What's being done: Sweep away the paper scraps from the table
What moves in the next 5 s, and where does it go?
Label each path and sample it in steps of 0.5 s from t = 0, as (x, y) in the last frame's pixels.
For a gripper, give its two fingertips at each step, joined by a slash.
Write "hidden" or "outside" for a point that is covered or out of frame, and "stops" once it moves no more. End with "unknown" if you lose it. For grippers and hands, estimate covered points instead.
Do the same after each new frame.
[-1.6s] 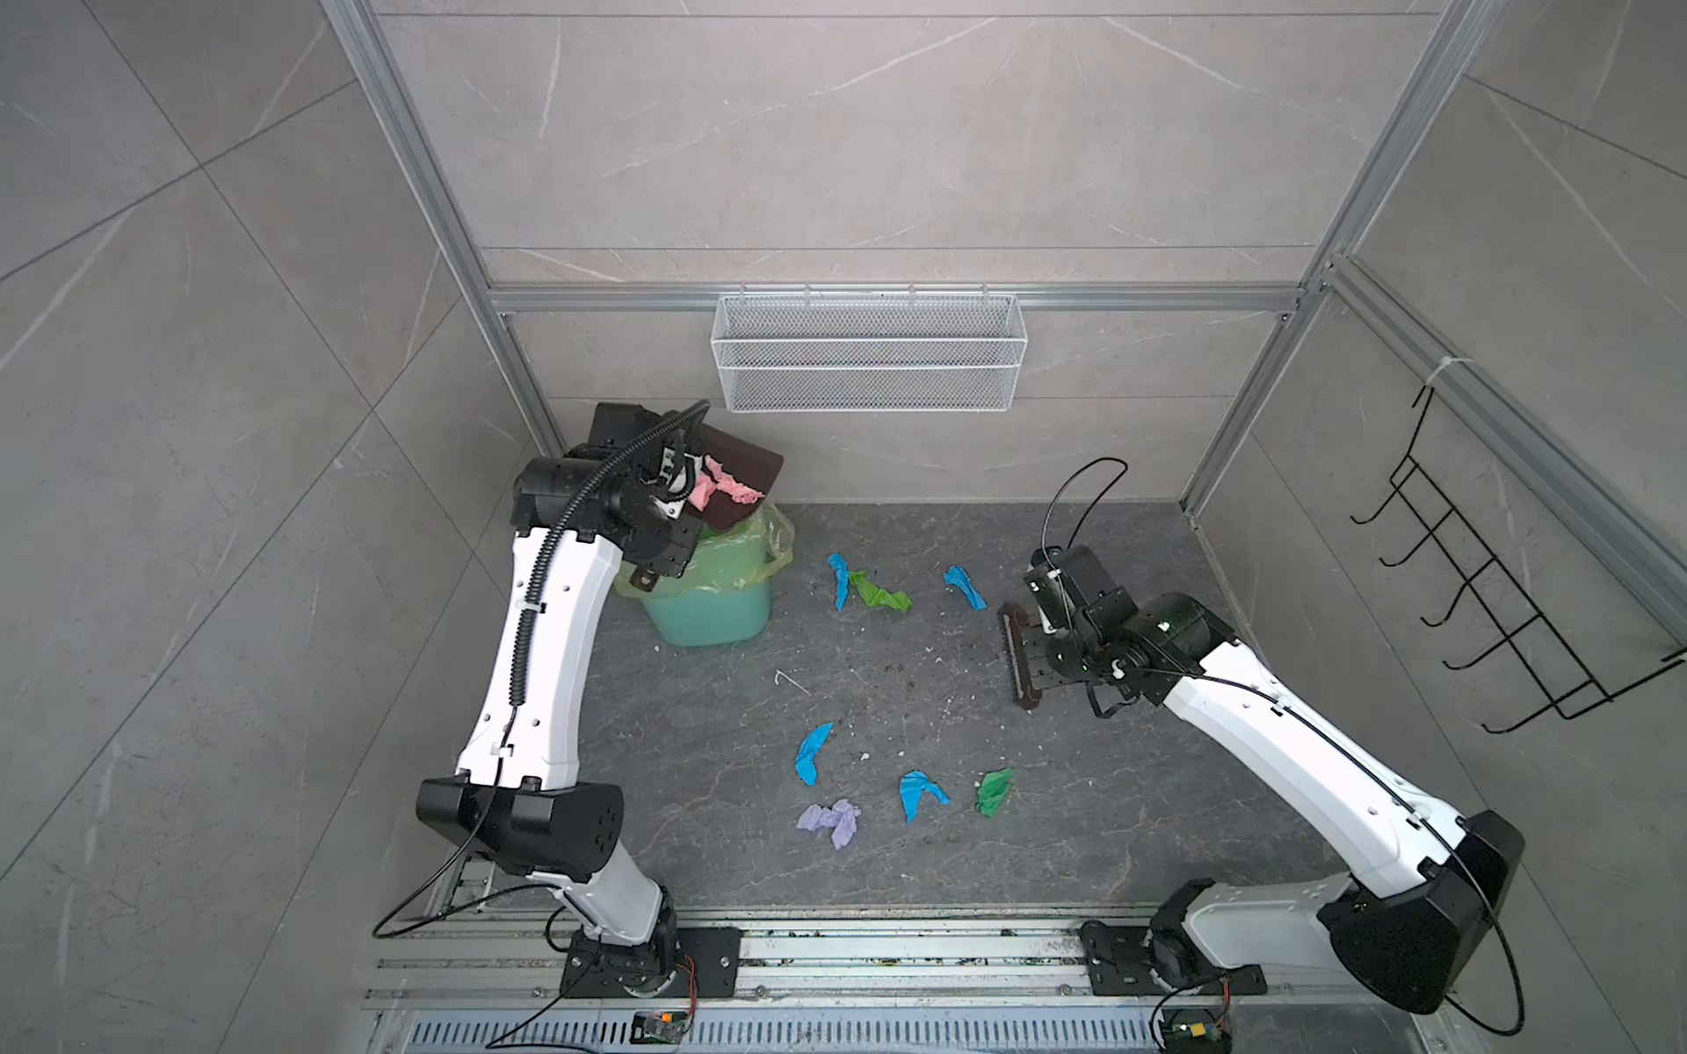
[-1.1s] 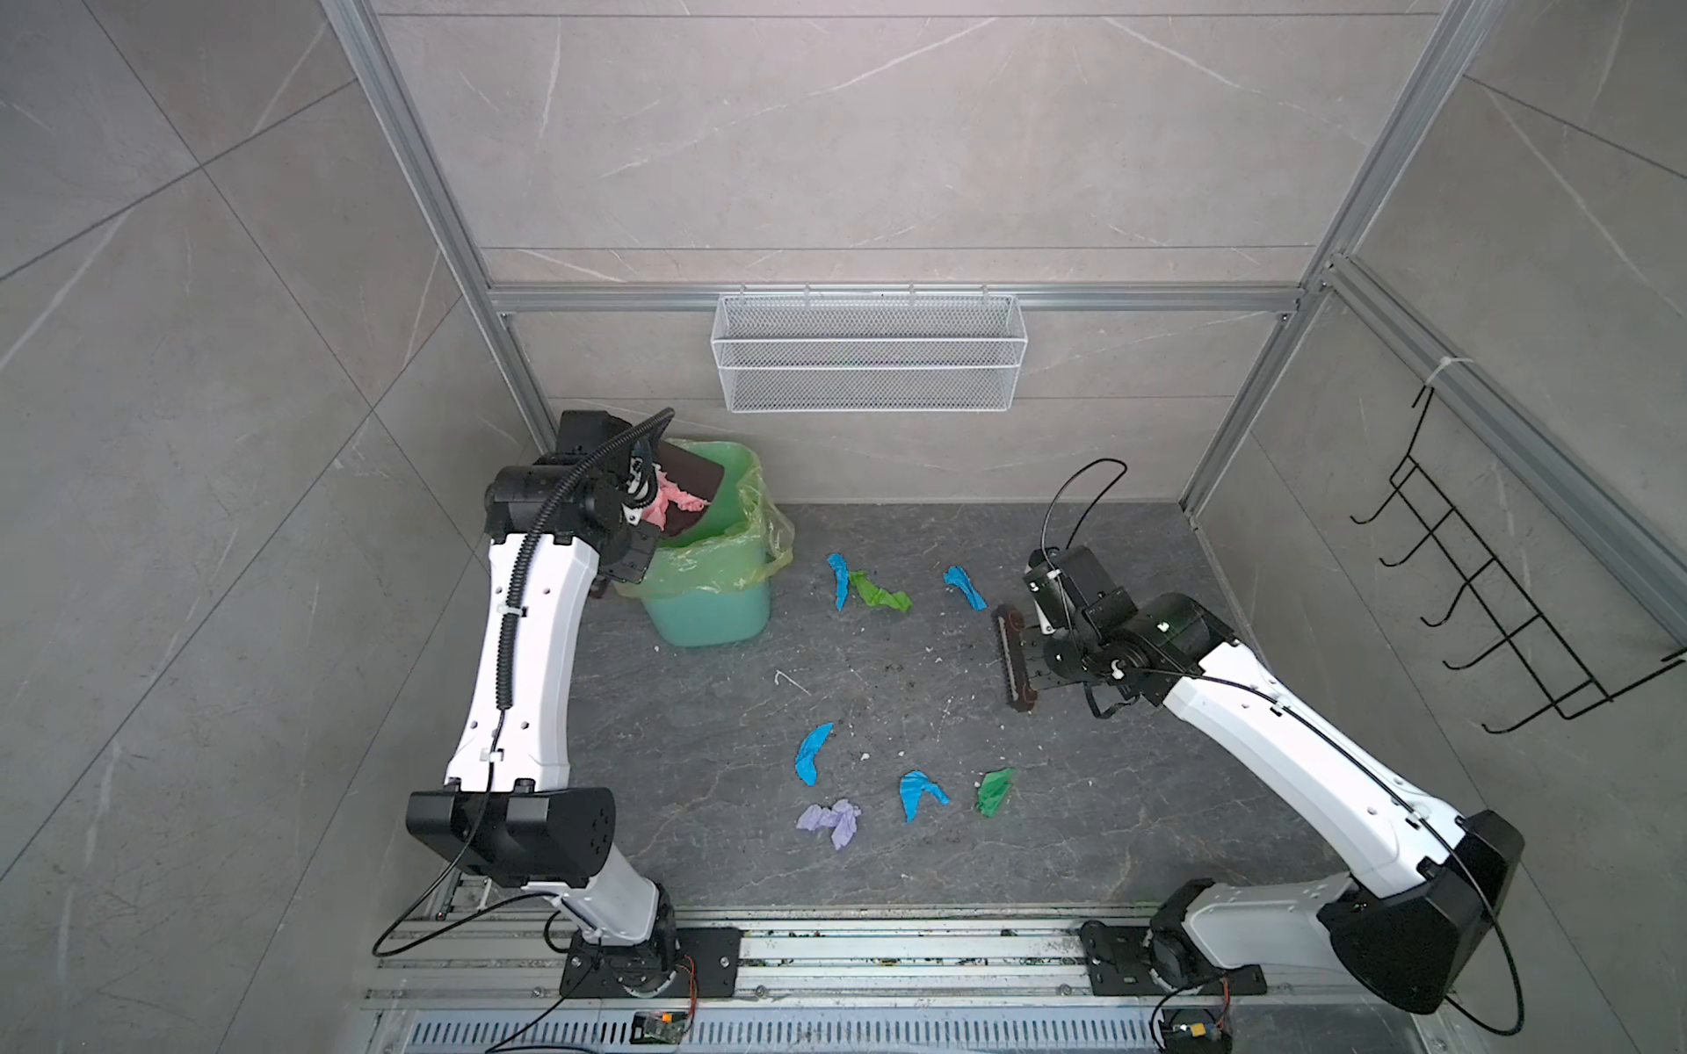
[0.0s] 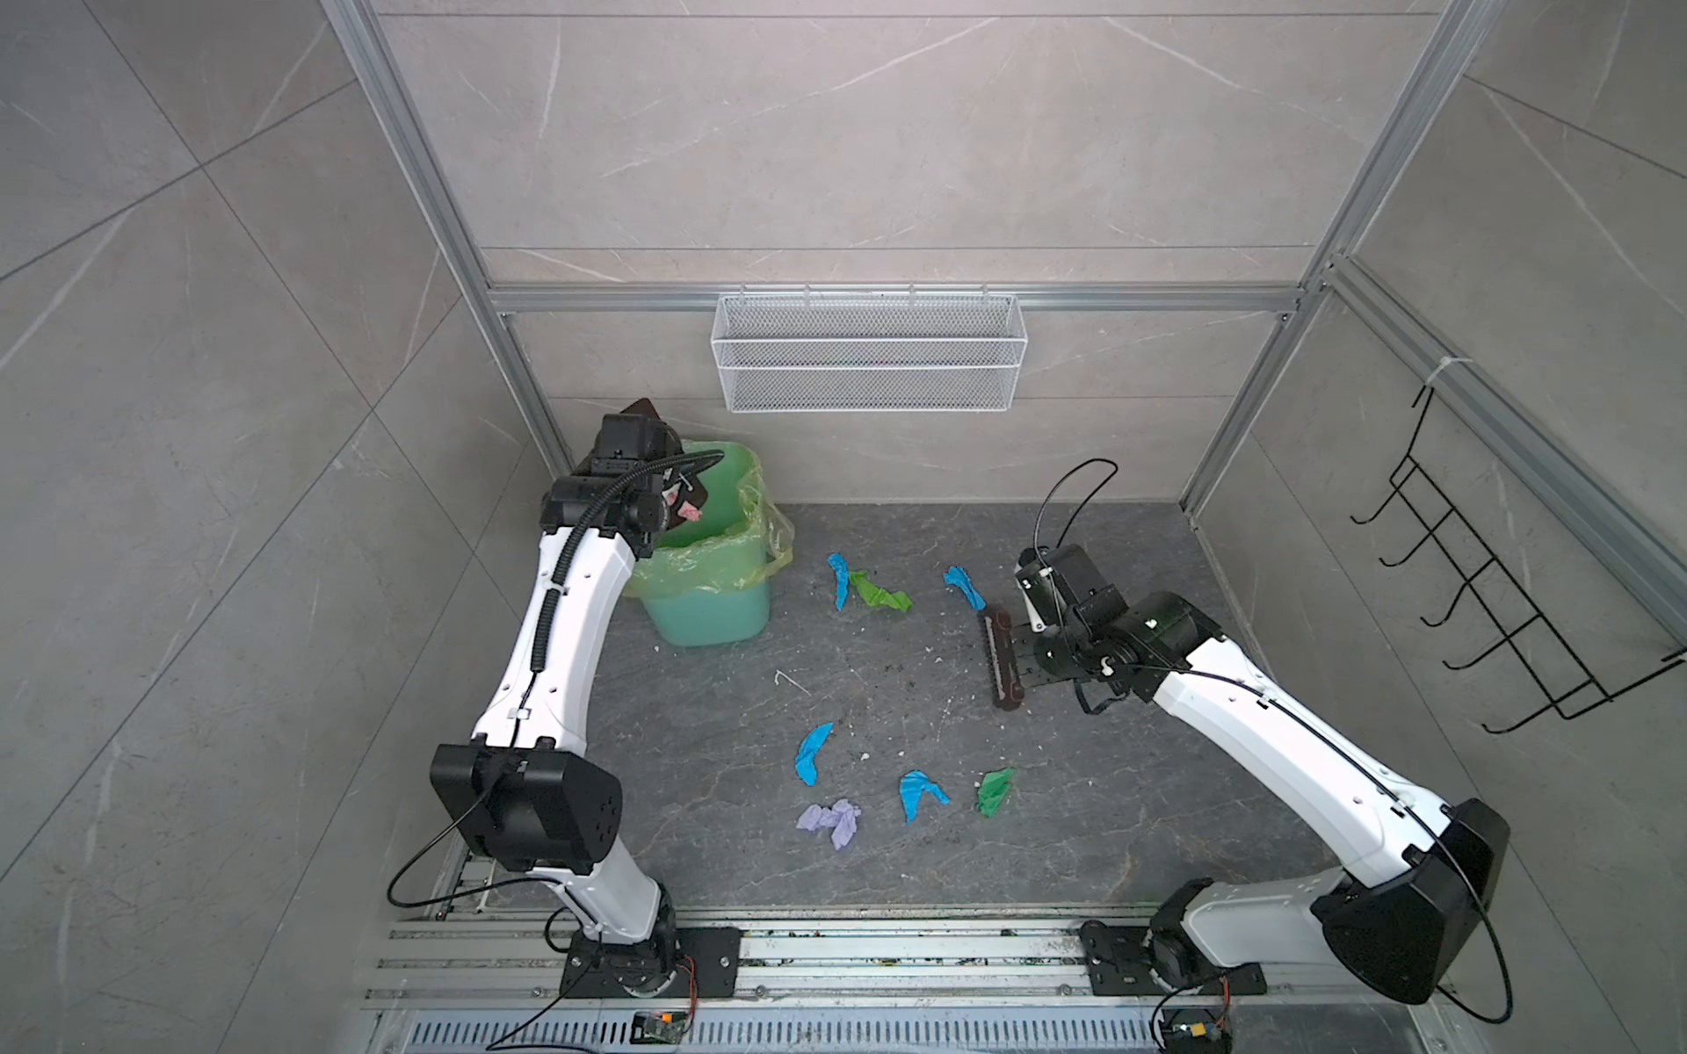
brown dustpan: (641, 466) (638, 450) (637, 436) (641, 423) (668, 426) (730, 469) (758, 507) (774, 544) (802, 589) (844, 638) (875, 680)
brown hand brush: (1010, 656) (1005, 658) (1002, 659) (986, 661) (934, 679) (867, 723) (844, 759) (875, 724) (928, 681) (994, 664) (1049, 640)
purple paper scrap: (830, 822) (830, 822) (830, 822) (830, 822) (830, 822) (830, 822) (832, 812) (854, 765) (910, 713) (983, 696) (996, 701)
curved blue paper scrap: (812, 754) (812, 754) (812, 754) (812, 754) (812, 754) (812, 754) hidden (841, 713) (881, 673) (902, 661) hidden
robot's left gripper: (579, 507)/(592, 523) (576, 483)/(585, 500) (579, 470)/(587, 486) (574, 467)/(583, 483) (591, 491)/(608, 504) (658, 541)/(675, 553) (689, 579)/(705, 590) (698, 615)/(714, 626) (727, 647)/(741, 659) (765, 677)/(777, 691) (795, 704)/(805, 719)
robot's right gripper: (1020, 652)/(1036, 650) (1015, 654)/(1031, 651) (1013, 655)/(1028, 652) (1009, 656)/(1024, 653) (972, 673)/(984, 668) (923, 696)/(933, 693) (896, 732)/(905, 729) (911, 694)/(923, 691) (967, 664)/(981, 662) (1017, 655)/(1031, 652) (1062, 643)/(1079, 639)

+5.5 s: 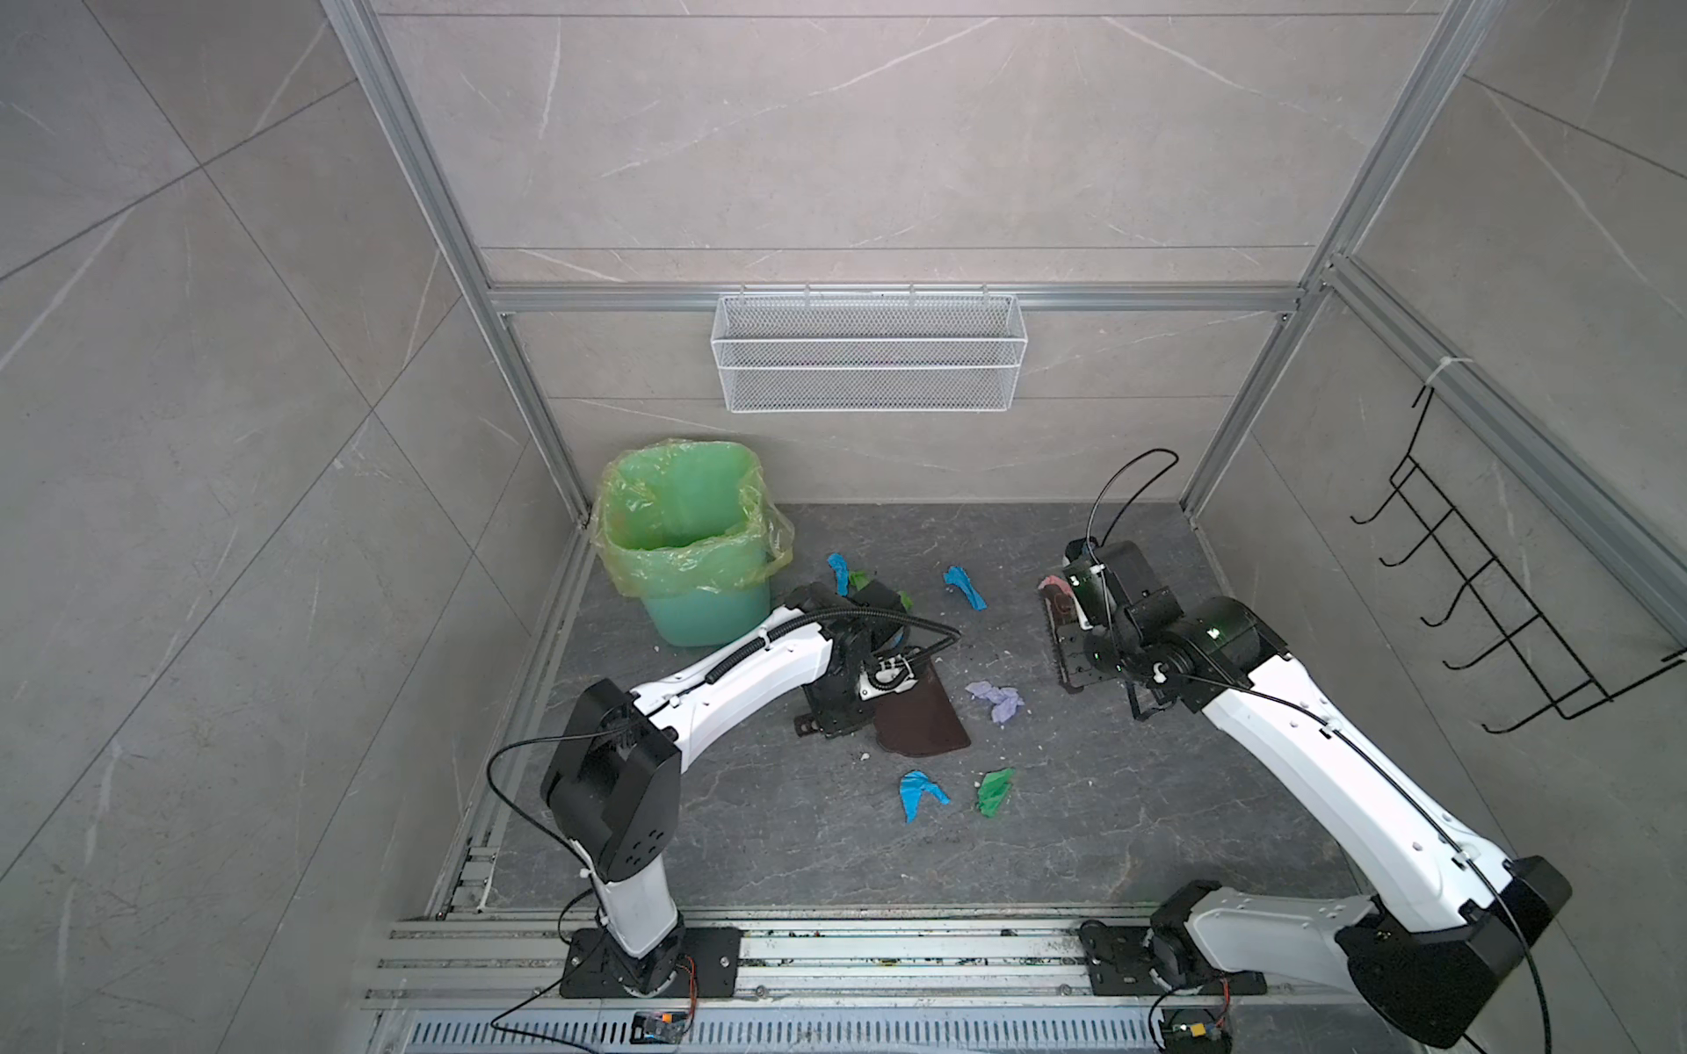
brown dustpan: (904, 709) (909, 713) (914, 715) (920, 717) (923, 710) (902, 686) (866, 682) (830, 700) stops
brown hand brush: (1070, 638) (1068, 660) (1034, 678) (996, 688) (981, 690) (990, 664) (995, 647) (994, 646) (963, 651) (923, 661) (880, 681)
purple paper scrap: (996, 701) (996, 701) (987, 701) (957, 704) (938, 703) (918, 679) (886, 675) (851, 692) (859, 696) (870, 699) (848, 713)
curved blue paper scrap: hidden hidden hidden hidden hidden hidden hidden (902, 661) (902, 663) (890, 669) (839, 689)
robot's left gripper: (834, 711)/(841, 727) (839, 716)/(845, 732) (846, 717)/(852, 732) (851, 718)/(857, 733) (852, 719)/(858, 734) (839, 699)/(847, 713) (789, 706)/(798, 720) (753, 729)/(762, 742) (753, 737)/(763, 750) stops
robot's right gripper: (1076, 642)/(1094, 638) (1077, 654)/(1094, 649) (1042, 673)/(1056, 667) (1013, 677)/(1026, 671) (1010, 678)/(1023, 672) (1022, 659)/(1036, 653) (1023, 628)/(1038, 622) (1012, 627)/(1026, 621) (967, 639)/(980, 631) (932, 644)/(944, 635) (901, 660)/(912, 652)

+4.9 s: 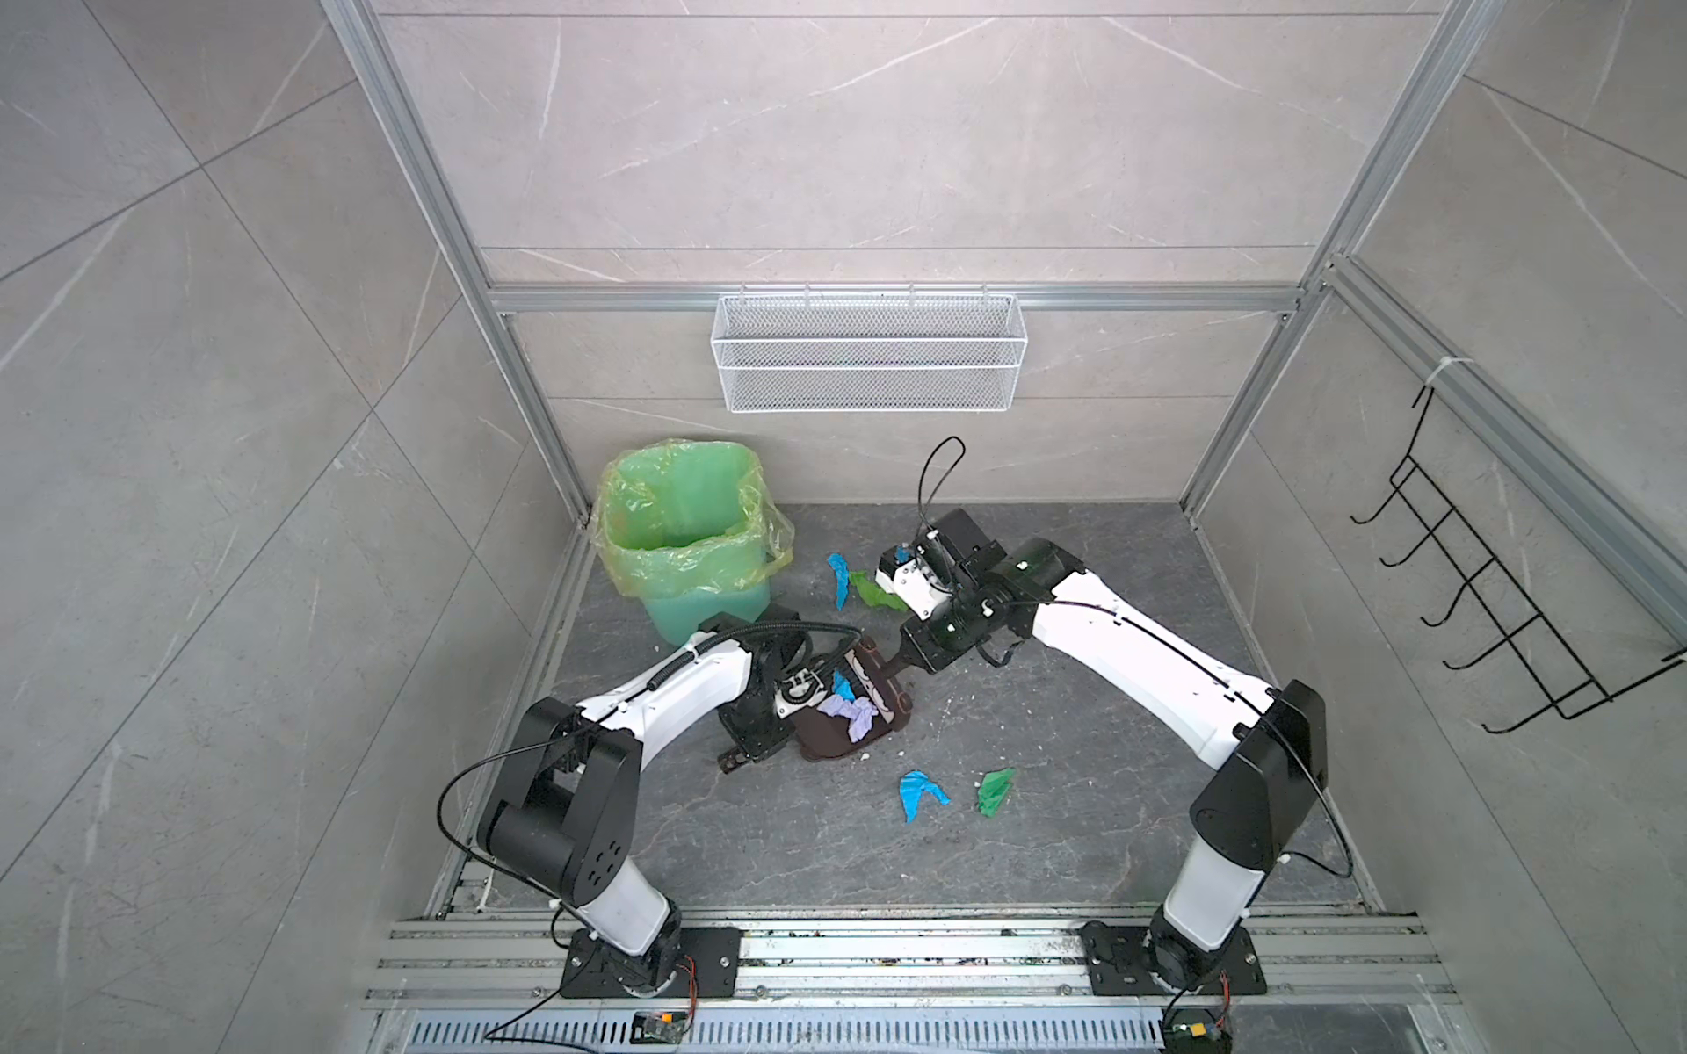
brown dustpan: (828, 711) (833, 704) (836, 667) (839, 627) (828, 577) (747, 510) (682, 495) (655, 490) (636, 464) (639, 439) (653, 435)
brown hand brush: (883, 680) (870, 685) (920, 664) (974, 642) (1005, 632) (995, 639) (987, 643) (980, 642) (976, 638) (972, 646) (957, 659)
purple paper scrap: (851, 711) (833, 717) (838, 681) (843, 642) (837, 595) (761, 519) (697, 497) (671, 503) (668, 499) hidden hidden
curved blue paper scrap: (843, 688) (822, 696) (831, 649) (840, 600) (835, 542) (770, 494) (703, 479) (680, 487) (680, 487) (720, 498) hidden
robot's left gripper: (757, 742)/(766, 755) (763, 733)/(772, 745) (772, 718)/(782, 730) (777, 691)/(787, 704) (756, 633)/(769, 644) (688, 560)/(705, 569) (620, 540)/(638, 548) (579, 533)/(597, 543) (561, 517)/(575, 531) (560, 485)/(571, 501) (575, 493)/(591, 507)
robot's right gripper: (903, 660)/(914, 652) (901, 657)/(913, 650) (949, 632)/(962, 624) (1026, 619)/(1042, 615) (1024, 627)/(1039, 623) (1016, 632)/(1031, 628) (1011, 636)/(1026, 632) (1008, 636)/(1022, 632) (1004, 632)/(1018, 628) (1008, 640)/(1022, 636) (1000, 646)/(1014, 642)

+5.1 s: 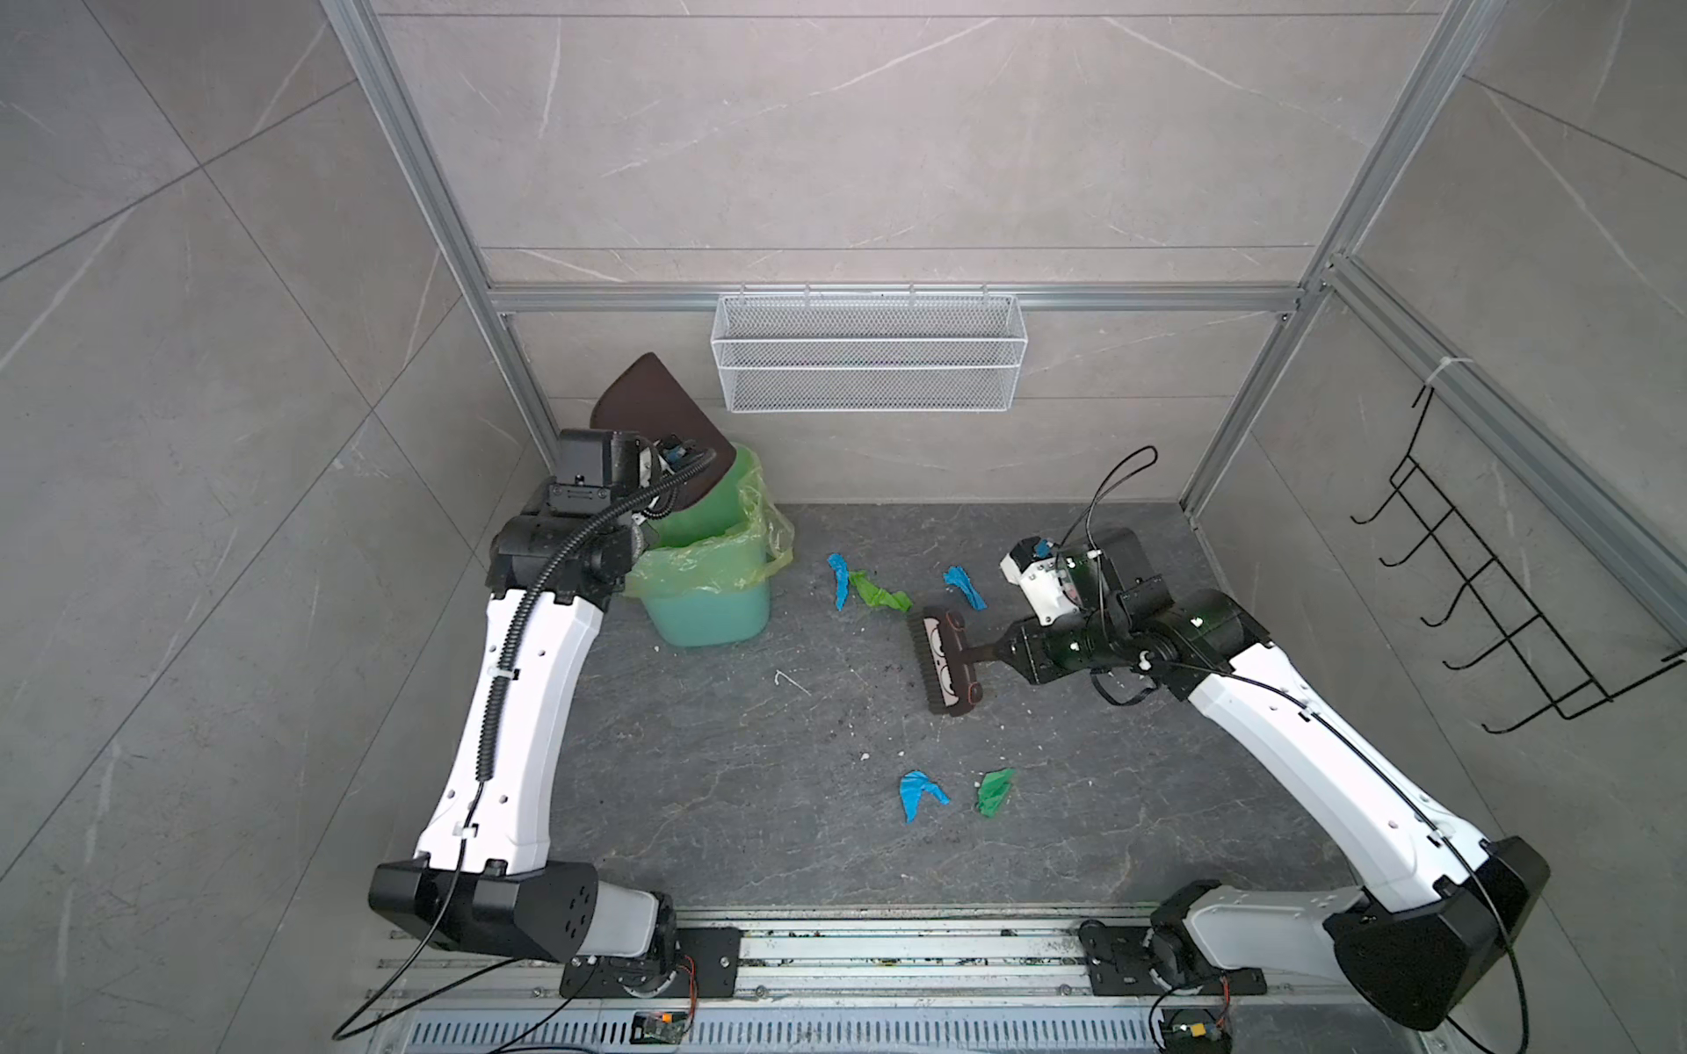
brown dustpan: (656, 435) (762, 501) (843, 609) (850, 649) (863, 676) (878, 700) (880, 741) (881, 739) (886, 744) (889, 746) (897, 754)
brown hand brush: (954, 661) (917, 748) (957, 756) (977, 719) (1001, 715) (1043, 703) (1026, 682) (983, 686) (950, 702) (982, 704) (1105, 717)
forked blue paper scrap: (920, 790) hidden (928, 772) hidden hidden (970, 706) (963, 708) (944, 712) (909, 716) stops
green paper scrap: (991, 790) (991, 790) (991, 790) (991, 790) (1020, 785) (1069, 776) stops
robot's left gripper: (581, 502)/(597, 516) (677, 564)/(692, 578) (757, 651)/(769, 666) (778, 688)/(790, 701) (784, 707)/(795, 720) (793, 729)/(802, 743) (796, 763)/(803, 779) (805, 751)/(812, 767) stops
robot's right gripper: (996, 651)/(1009, 647) (982, 716)/(992, 712) (1001, 723)/(1014, 720) (1015, 675)/(1029, 671) (1042, 738)/(1057, 735) (1064, 687)/(1080, 684) (1042, 651)/(1057, 644) (1005, 659)/(1018, 653) (971, 671)/(982, 666) (1001, 674)/(1014, 668) (1123, 672)/(1142, 667)

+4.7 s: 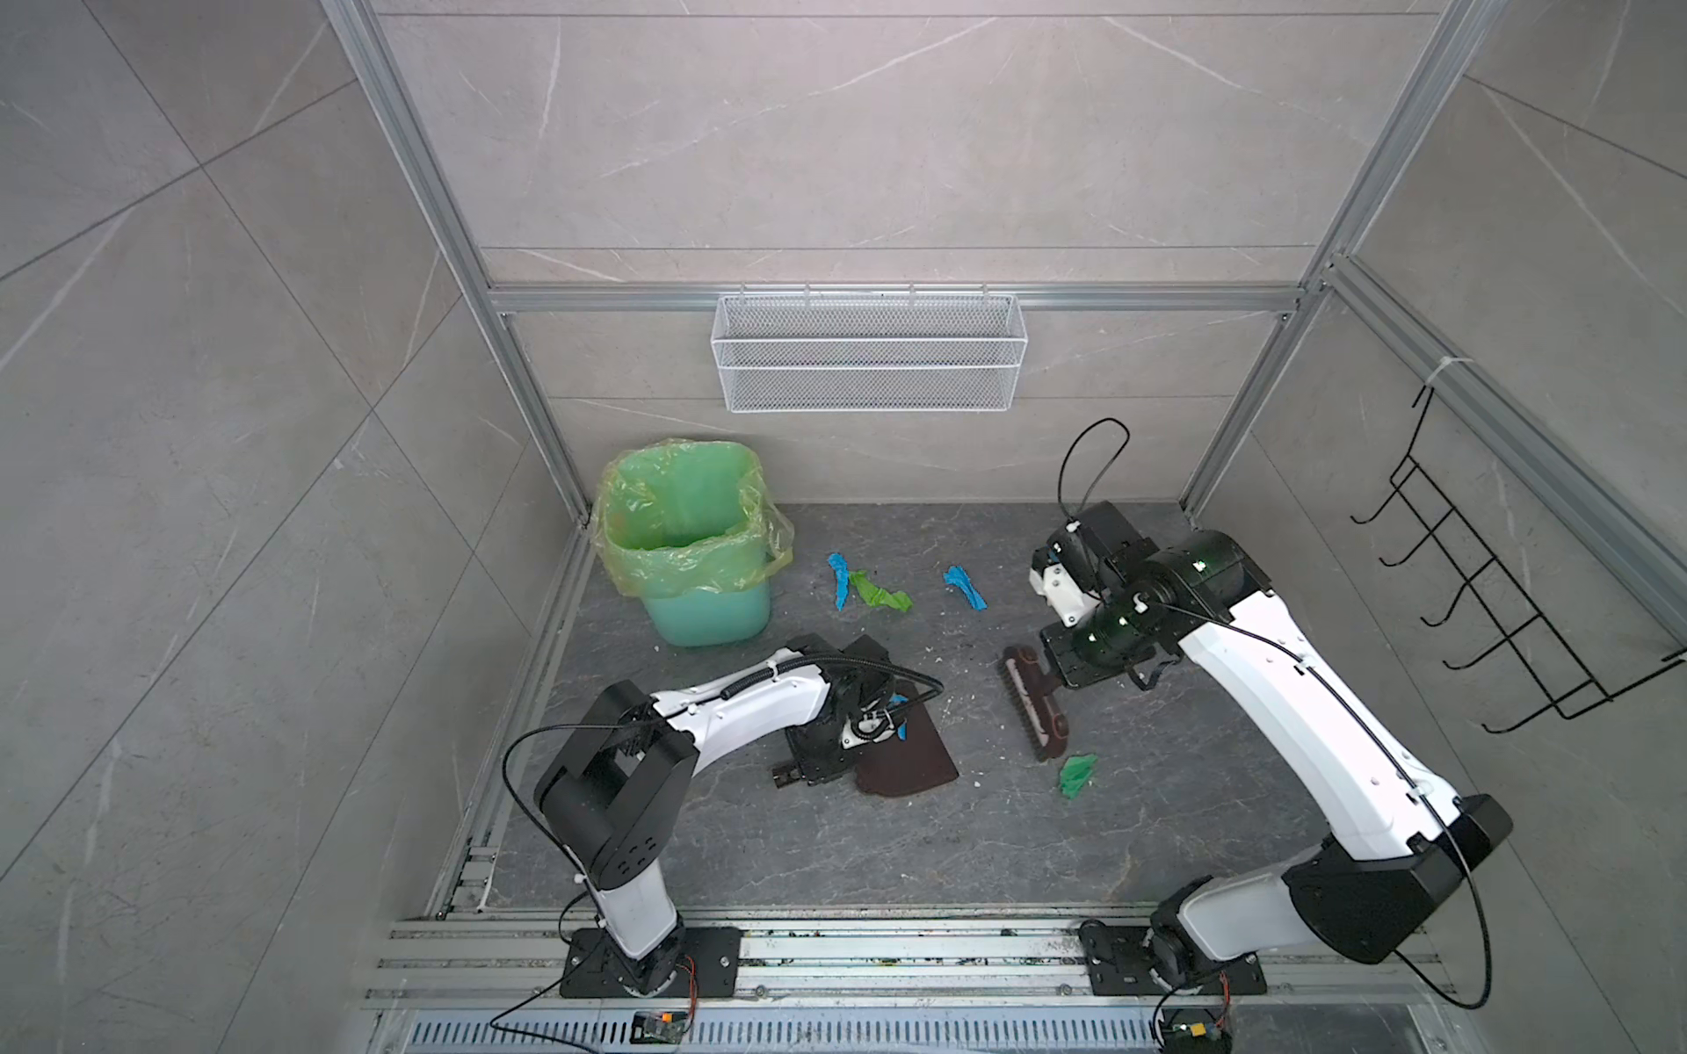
brown dustpan: (891, 746) (902, 759) (911, 776) (917, 781) (916, 780) (914, 780) (912, 767) (904, 703) (872, 614) (815, 547) (749, 501)
brown hand brush: (1039, 698) (1149, 730) (1119, 751) (1052, 743) (973, 722) (972, 720) (1005, 703) (1032, 688) (1028, 686) (1017, 685) (1008, 687)
forked blue paper scrap: (899, 722) (912, 730) (923, 747) (928, 755) (923, 755) (917, 754) (912, 740) (898, 677) (864, 590) (807, 535) (741, 496)
green paper scrap: (1075, 775) (1075, 775) (1075, 775) (1021, 767) (945, 756) (934, 761) (931, 754) (922, 692) (890, 603) (841, 544) (778, 501)
robot's left gripper: (812, 759)/(818, 775) (824, 768)/(829, 784) (832, 786)/(836, 802) (836, 783)/(839, 800) (833, 781)/(837, 797) (830, 782)/(834, 799) (834, 771)/(839, 788) (826, 731)/(833, 747) (794, 656)/(805, 669) (733, 589)/(747, 600) (679, 558)/(696, 568)
robot's right gripper: (1055, 672)/(1071, 666) (1135, 693)/(1153, 689) (1108, 723)/(1126, 721) (1068, 714)/(1085, 712) (997, 695)/(1012, 694) (995, 692)/(1009, 691) (1034, 677)/(1050, 675) (1060, 670)/(1076, 670) (1054, 670)/(1069, 670) (1044, 666)/(1059, 666) (1038, 669)/(1053, 668)

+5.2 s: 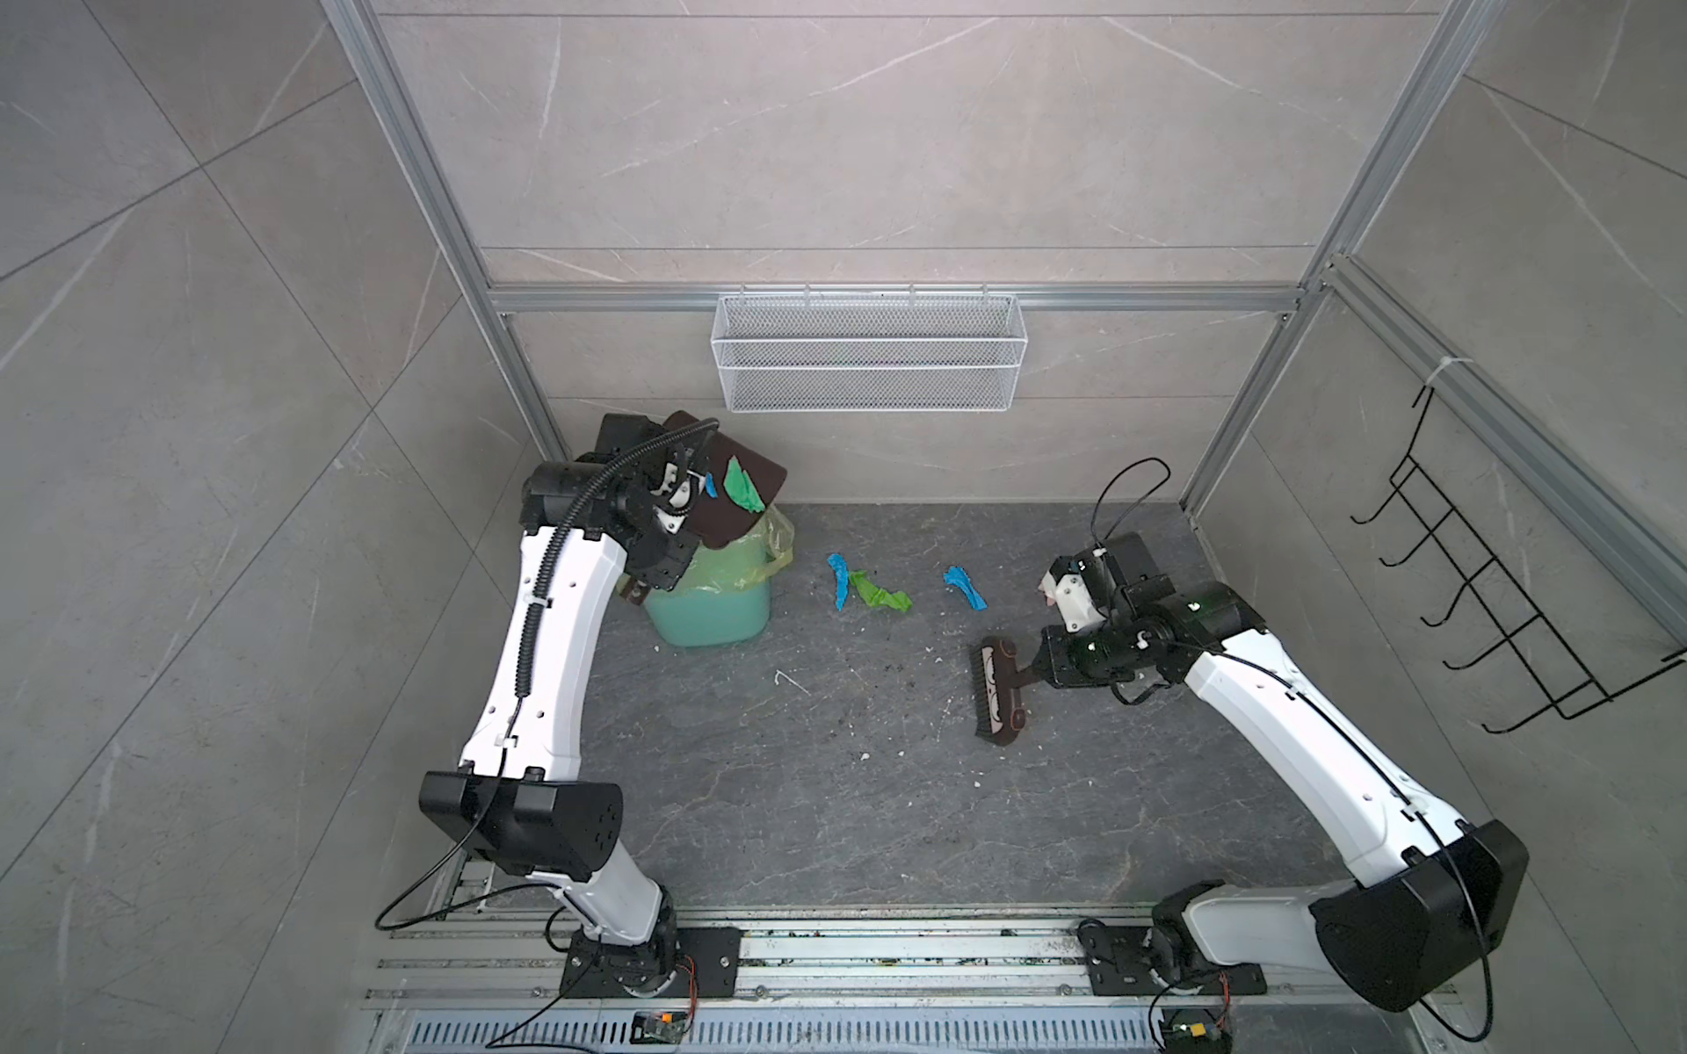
brown dustpan: (714, 487) (672, 477) (658, 467) (645, 471) (637, 464) (674, 439) (775, 466) (840, 561) (866, 650) (869, 681) (867, 696)
brown hand brush: (1004, 688) (996, 688) (994, 690) (990, 687) (984, 681) (994, 630) (1038, 598) (1058, 594) (1034, 590) (996, 574) (975, 574)
forked blue paper scrap: (707, 482) (667, 480) (667, 487) (684, 515) hidden hidden hidden hidden hidden hidden hidden
green paper scrap: (743, 485) (699, 480) (687, 482) hidden hidden hidden hidden hidden hidden hidden hidden
robot's left gripper: (647, 554)/(665, 563) (605, 544)/(623, 552) (575, 521)/(591, 533) (557, 504)/(570, 519) (546, 494)/(557, 511) (572, 494)/(589, 509) (689, 521)/(705, 536) (757, 617)/(769, 631) (790, 693)/(803, 705) (800, 719)/(812, 731) (798, 735)/(810, 746)
robot's right gripper: (1035, 669)/(1050, 669) (1030, 670)/(1045, 670) (1028, 673)/(1042, 673) (1026, 672)/(1040, 672) (1023, 670)/(1037, 669) (1018, 626)/(1031, 624) (1055, 590)/(1070, 588) (1065, 590)/(1081, 586) (1033, 591)/(1047, 584) (996, 559)/(1007, 548) (977, 564)/(984, 552)

